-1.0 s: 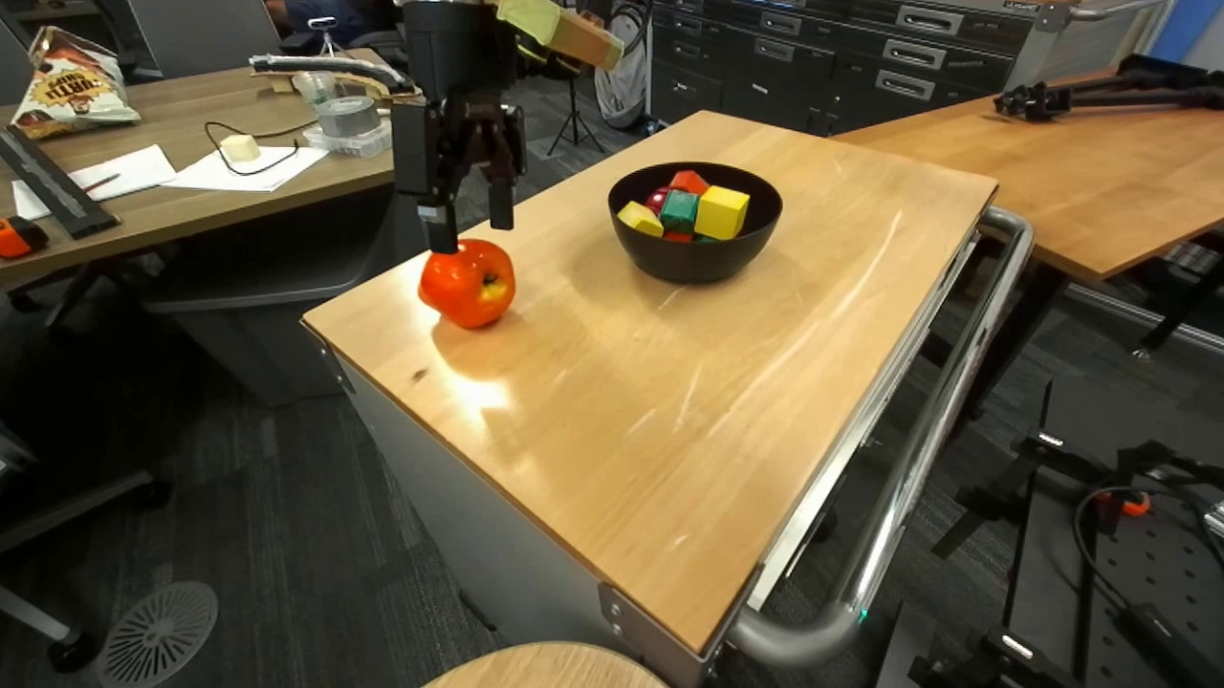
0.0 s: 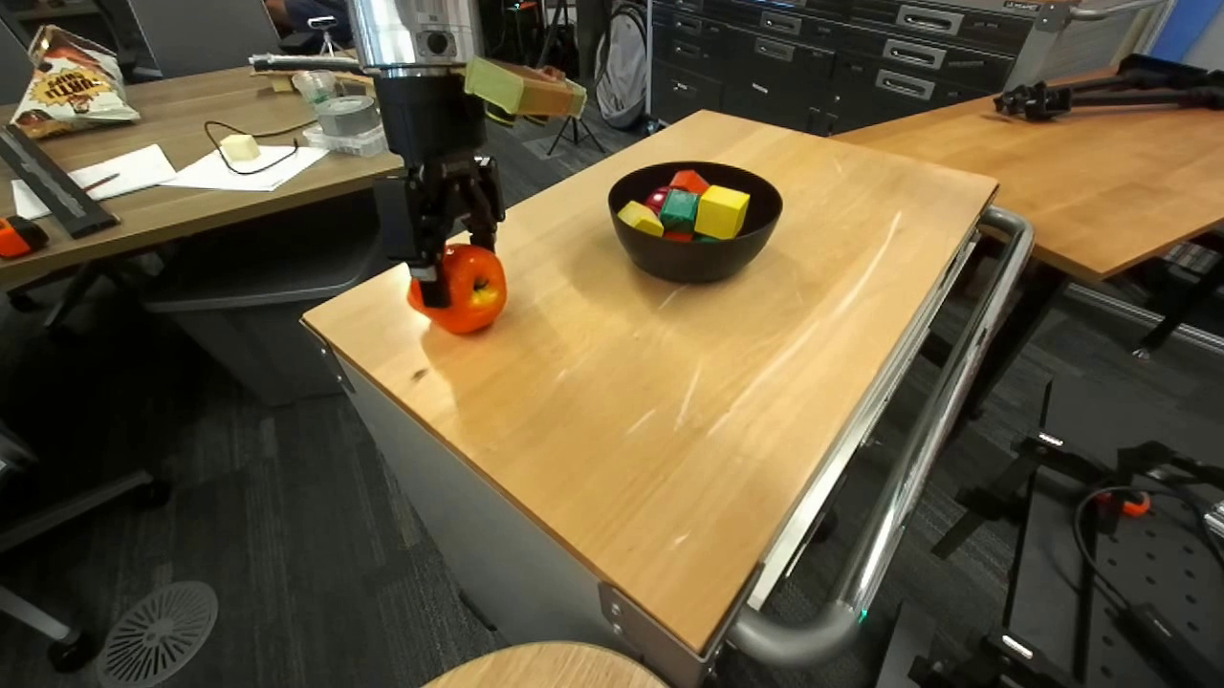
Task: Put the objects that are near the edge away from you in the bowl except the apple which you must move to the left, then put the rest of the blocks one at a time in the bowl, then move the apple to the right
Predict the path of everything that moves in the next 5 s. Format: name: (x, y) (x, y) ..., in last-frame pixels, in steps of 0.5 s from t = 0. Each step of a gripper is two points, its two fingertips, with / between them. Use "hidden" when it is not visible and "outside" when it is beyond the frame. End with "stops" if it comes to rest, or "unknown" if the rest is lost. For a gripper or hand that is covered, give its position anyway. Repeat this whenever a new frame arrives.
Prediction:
red apple: (459, 289) (525, 220) (601, 140) (678, 59) (721, 81) (742, 106) (745, 130) (740, 143) stops
gripper: (485, 277)/(439, 307) (478, 226)/(433, 247) (565, 40)/(520, 43) (695, 51)/(653, 55) (745, 77)/(704, 86) (760, 116)/(721, 128) (766, 130)/(727, 144) (774, 122)/(730, 138) (816, 16)/(768, 21) (808, 48)/(761, 55) (808, 47)/(761, 54)

